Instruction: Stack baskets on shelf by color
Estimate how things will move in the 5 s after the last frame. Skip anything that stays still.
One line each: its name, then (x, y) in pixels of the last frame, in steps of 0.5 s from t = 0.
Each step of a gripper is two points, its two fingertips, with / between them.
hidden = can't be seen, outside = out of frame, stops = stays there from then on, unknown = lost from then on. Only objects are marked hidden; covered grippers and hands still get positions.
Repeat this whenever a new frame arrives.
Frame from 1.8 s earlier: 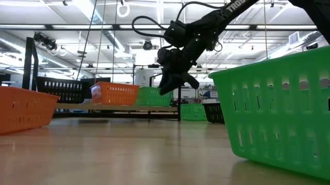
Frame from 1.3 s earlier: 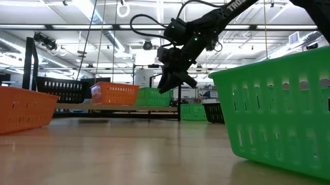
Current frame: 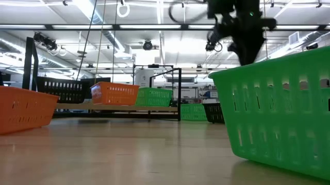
black plastic basket: (232, 114) (232, 114) (232, 114) (232, 114) (232, 114) (232, 114) (244, 112) (216, 79) (194, 62) (172, 80) (149, 98)
robot's left gripper: outside outside (190, 46)/(193, 41) (196, 55)/(199, 49) (193, 56)/(195, 49) (196, 5)/outside outside outside outside (135, 8)/outside (121, 18)/(120, 7)
robot's right gripper: (250, 70)/(245, 72) (271, 91)/(261, 91) (272, 94)/(258, 93) (270, 97)/(256, 95) (276, 108)/(262, 106) (271, 110)/(259, 107) (261, 112)/(260, 111) (226, 74)/(225, 74) (220, 57)/(219, 57) (164, 85)/(163, 85) (181, 74)/(166, 74)

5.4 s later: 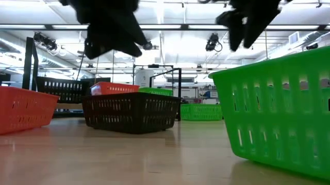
black plastic basket: (131, 113) (131, 113) (131, 113) (129, 112) (125, 112) (131, 96) (143, 68) (121, 35) (99, 45) (66, 46) (65, 60)
robot's left gripper: (142, 55)/(146, 44) (152, 52)/(159, 43) (169, 61)/(176, 52) (163, 85)/(185, 68) (141, 112)/(156, 110) (147, 112)/(147, 111) (149, 66)/(149, 66) (124, 8)/(124, 8) (103, 35)/(103, 34) (67, 43)/(67, 43) (64, 59)/(64, 59)
robot's right gripper: (246, 49)/(233, 52) (263, 40)/(251, 43) (267, 51)/(254, 53) (263, 50)/(250, 52) (261, 50)/(249, 51) (261, 50)/(249, 51) (262, 50)/(250, 52) (263, 50)/(251, 52) (267, 51)/(255, 53) stops

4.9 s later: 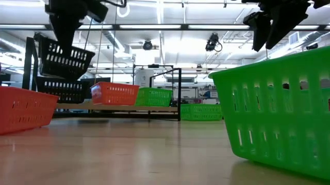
black plastic basket: (65, 58) (64, 71) (64, 79) (65, 87) stops
robot's left gripper: (67, 55)/(67, 55) (65, 69)/(65, 69) (70, 70)/(71, 70) (68, 69)/(71, 71) (79, 41)/(81, 34) outside outside outside outside outside outside
robot's right gripper: (267, 49)/(255, 52) (265, 48)/(253, 51) (265, 48)/(253, 51) (265, 48)/(253, 51) (265, 48)/(253, 51) (264, 48)/(253, 50) (255, 43)/(244, 46) (256, 47)/(248, 51) (265, 54)/(261, 56) (260, 68)/(261, 66) (259, 98)/(259, 94)

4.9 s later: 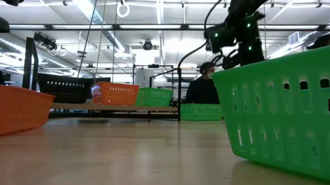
orange plastic basket: hidden hidden hidden hidden (276, 90) (205, 13) (165, 30) (136, 45) (127, 55) (123, 61) (122, 65)
robot's left gripper: outside outside outside (39, 54)/(23, 47) (79, 50)/(77, 45) (96, 57)/(101, 53) (102, 17)/(107, 13) (94, 24)/(101, 23) (92, 23)/(99, 25) (90, 35)/(97, 38) (89, 42)/(95, 46)
robot's right gripper: (260, 95)/(259, 91) (254, 98)/(255, 97) (270, 115)/(269, 113) (278, 118)/(278, 118) (266, 98)/(265, 98) outside (166, 21)/(165, 22) (141, 62)/(141, 62) (129, 52)/(128, 52) (127, 62)/(127, 62) (124, 70)/(124, 70)

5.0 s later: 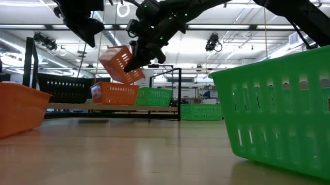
orange plastic basket: (122, 65) (125, 69) (117, 91) stops
green plastic basket: (284, 112) (284, 112) (284, 112) (284, 112) (284, 112) (284, 112) (284, 112) (284, 112) (284, 112) (281, 107) (277, 98)
robot's left gripper: (89, 42)/(95, 46) (91, 42)/(97, 46) (91, 42)/(97, 46) (117, 48)/(121, 49) (144, 59)/(146, 56) (133, 44)/(133, 36) (70, 27)/(62, 9) (144, 6)/outside (217, 22)/(193, 11) (234, 37)/(215, 36) (253, 62)/(234, 65)
robot's right gripper: (124, 70)/(124, 70) (125, 72)/(124, 71) (124, 69)/(122, 68) (171, 52)/(169, 54) (215, 46)/(214, 49) (230, 38)/(228, 42) (247, 39)/(241, 45) (266, 27)/(261, 35) (271, 20)/(266, 28) (267, 19)/(262, 27) (267, 18)/(262, 26)

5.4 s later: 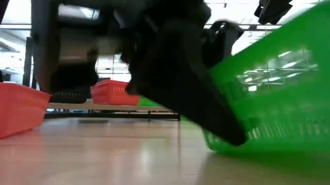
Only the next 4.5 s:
green plastic basket: (273, 91) (239, 91) (214, 97) (215, 105) (217, 110) (218, 113) stops
robot's left gripper: (254, 124)/(241, 138) (243, 102)/(243, 103) (212, 109)/(212, 109) (217, 107)/(219, 107) (218, 90)/(222, 90) (198, 82)/(200, 85) (220, 100)/(224, 101) (206, 42)/(210, 41) (167, 17)/(167, 11) (148, 10)/(148, 2)
robot's right gripper: (264, 17)/(259, 25) (241, 6)/(239, 14) (229, 19)/(228, 24) (232, 20)/(231, 26) (235, 20)/(232, 26) (243, 21)/(239, 27) outside/(237, 5) (261, 17)/(257, 23) (261, 23)/(256, 28) (236, 68)/(223, 73)

